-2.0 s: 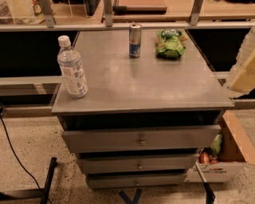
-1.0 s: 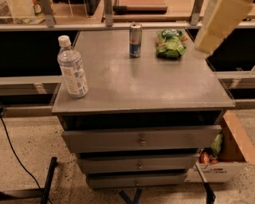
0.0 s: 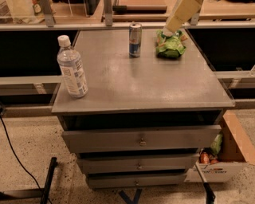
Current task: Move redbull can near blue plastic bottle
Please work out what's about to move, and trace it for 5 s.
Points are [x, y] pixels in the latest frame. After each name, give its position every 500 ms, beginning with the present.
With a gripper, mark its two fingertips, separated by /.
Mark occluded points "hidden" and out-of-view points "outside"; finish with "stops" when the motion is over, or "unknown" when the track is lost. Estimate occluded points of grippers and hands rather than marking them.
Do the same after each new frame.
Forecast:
robot gripper: [167, 33]/[219, 0] [162, 35]/[213, 1] [158, 33]/[206, 0] [153, 30]/[197, 0] [146, 29]/[184, 0] [138, 33]/[172, 1] [133, 36]/[163, 4] [130, 39]/[156, 8] [129, 41]/[151, 13] [128, 43]/[151, 17] [130, 42]/[149, 21]

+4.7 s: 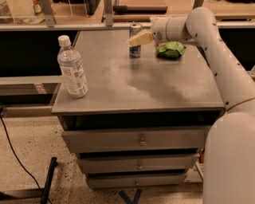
Red Bull can: [135, 40] [137, 39] [138, 38] [137, 35] [131, 27] [128, 30] [121, 38] [109, 53] [98, 65] [91, 67] [91, 66]
robot gripper: [128, 43]/[151, 18] [131, 41]/[148, 22] [133, 39]/[144, 26] [132, 34]/[140, 25] [126, 26]/[133, 17] [122, 29]/[130, 20] [116, 38]/[123, 29] [103, 53]/[110, 42] [93, 64]/[100, 51] [87, 67]/[94, 53] [87, 67]/[94, 52]

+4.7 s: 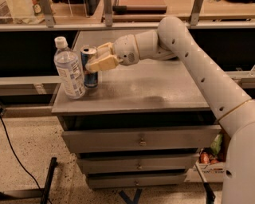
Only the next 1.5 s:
robot gripper: [86, 67]/[93, 53] [87, 67]/[94, 51] [95, 74]/[99, 52] [107, 86]/[106, 54]

